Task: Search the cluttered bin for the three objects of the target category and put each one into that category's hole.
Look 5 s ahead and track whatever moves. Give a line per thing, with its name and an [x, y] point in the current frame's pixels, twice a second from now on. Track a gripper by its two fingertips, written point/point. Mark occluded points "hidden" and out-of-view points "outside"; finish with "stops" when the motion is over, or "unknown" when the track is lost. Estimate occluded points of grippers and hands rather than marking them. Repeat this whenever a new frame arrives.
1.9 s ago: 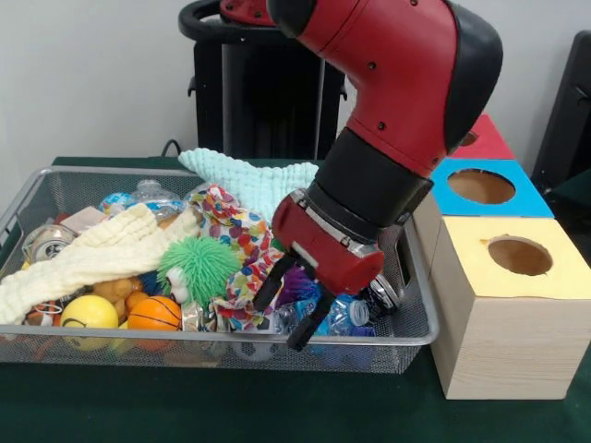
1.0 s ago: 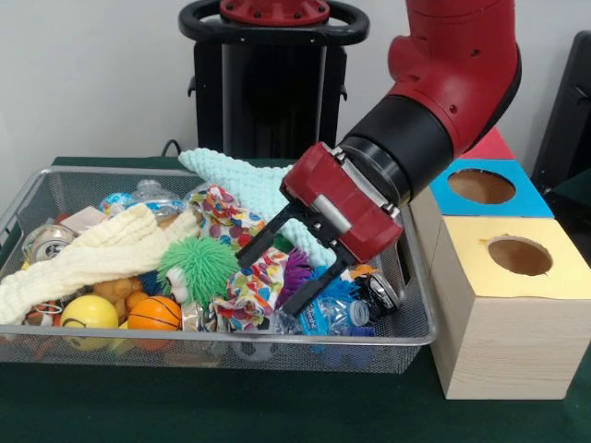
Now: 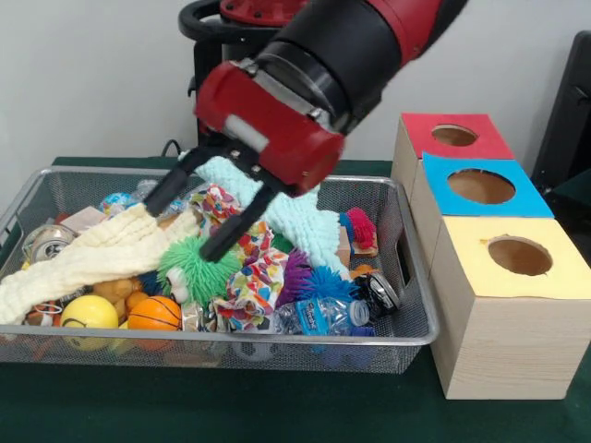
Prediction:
gripper: [198, 241]/[155, 203] [67, 260]/[39, 231] [97, 284]/[78, 257] [202, 283]/[176, 257] [301, 296]/[269, 271] [323, 326]/[293, 301] [367, 331]/[337, 307] [414, 305]/[382, 282] [399, 280]/[369, 257] [353, 262]/[328, 239] [296, 256]/[278, 232]

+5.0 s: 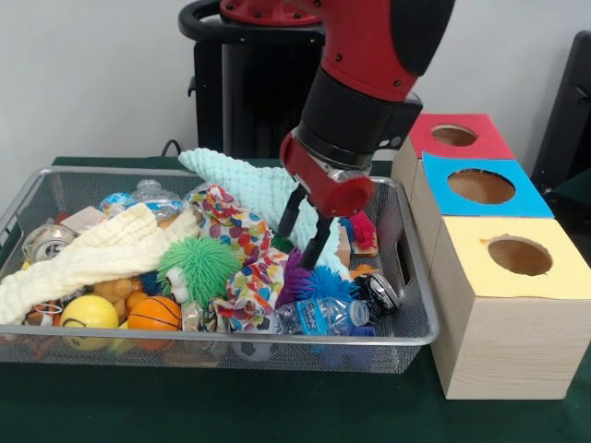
gripper: [295, 256]/[277, 233] [285, 268]/[267, 244] [292, 271]/[274, 248] [293, 277]/[275, 254] [302, 285]/[283, 261] [321, 293]/[301, 269] [331, 301]/[311, 277] [332, 312]/[313, 289] [333, 316]/[313, 292] [318, 306]/[318, 306] [318, 305]/[318, 305]

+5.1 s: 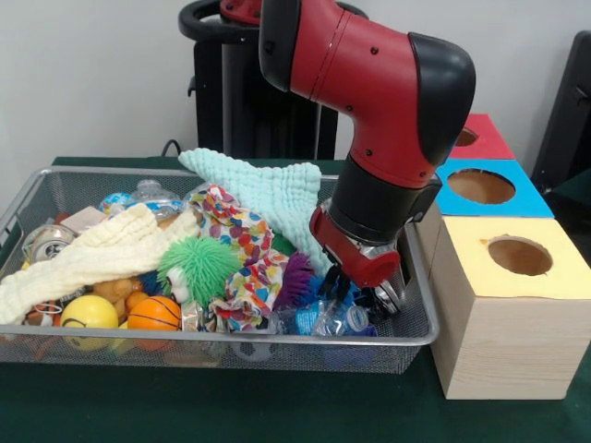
blue spiky ball: [329, 301] [334, 295] [344, 273] [349, 264] [380, 304] stops
clear plastic bottle with blue label: [319, 319] [318, 315] [301, 307] [297, 309] [329, 273] stops
gripper: [318, 305]/[318, 305] [322, 290]/[322, 290] [337, 251]/[337, 251] [345, 240]/[339, 233] [341, 243]/[319, 219] [338, 242]/[316, 218] [334, 241]/[313, 217] [314, 242]/[295, 219] [288, 242]/[270, 220] [273, 233]/[251, 212] [241, 231]/[206, 216]

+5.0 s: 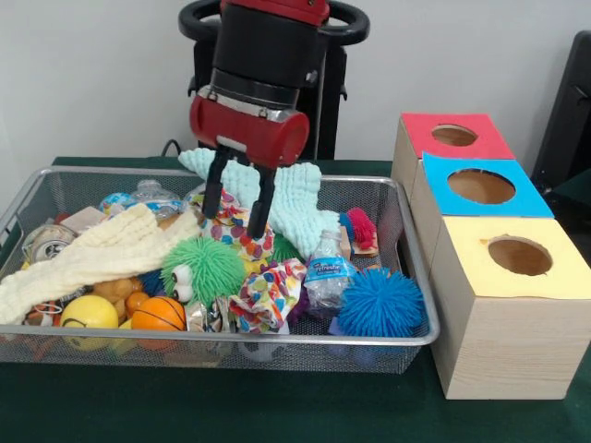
gripper: [241, 231]/[206, 216] [248, 230]/[203, 223] [352, 218]/[306, 221] [405, 202]/[366, 208] [407, 189]/[373, 195] [409, 184]/[378, 190] [403, 197]/[372, 204] [375, 217]/[343, 224] [352, 230]/[319, 237] [338, 232]/[304, 238] [330, 233]/[296, 239]

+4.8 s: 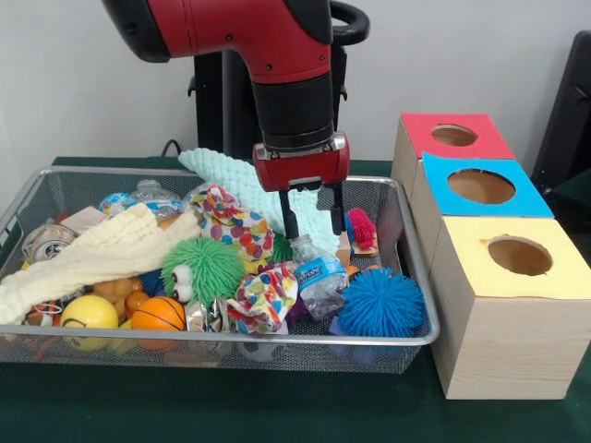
clear plastic bottle with blue label: [319, 278] [320, 279] [325, 282] [327, 286] [327, 292] [329, 297] [331, 297] [327, 297] [311, 283] [299, 256] [297, 233]
gripper: [330, 233]/[296, 238] [334, 234]/[300, 240] [341, 237]/[308, 243] [347, 241]/[314, 247] [343, 252]/[309, 258] [339, 257]/[306, 263] [318, 259]/[316, 259] [318, 259]/[316, 259] [308, 248]/[308, 248] [297, 212]/[297, 212] [297, 187]/[297, 187]

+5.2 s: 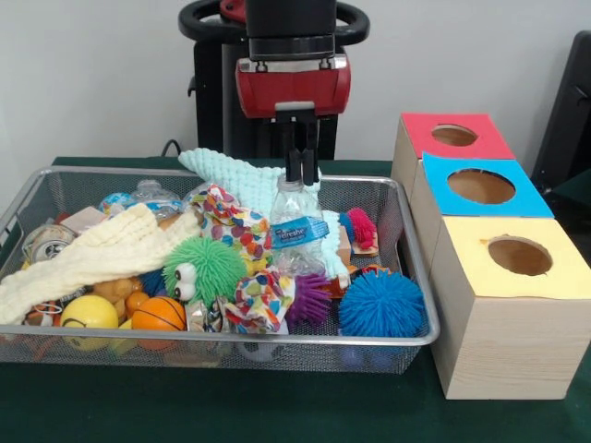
clear plastic bottle with blue label: [297, 228] [305, 212] [308, 174] [328, 139] [341, 116] [363, 105] [382, 102] [401, 102] [417, 102] [432, 104] [451, 109]
gripper: [298, 183]/[298, 183] [306, 171]/[306, 171] [311, 136]/[311, 136] [334, 93]/[334, 93] [351, 70]/[351, 70] [368, 65]/[368, 65] [388, 62]/[388, 62] [406, 64]/[406, 64] [424, 66]/[424, 66] [439, 66]/[439, 66] [457, 69]/[457, 69]

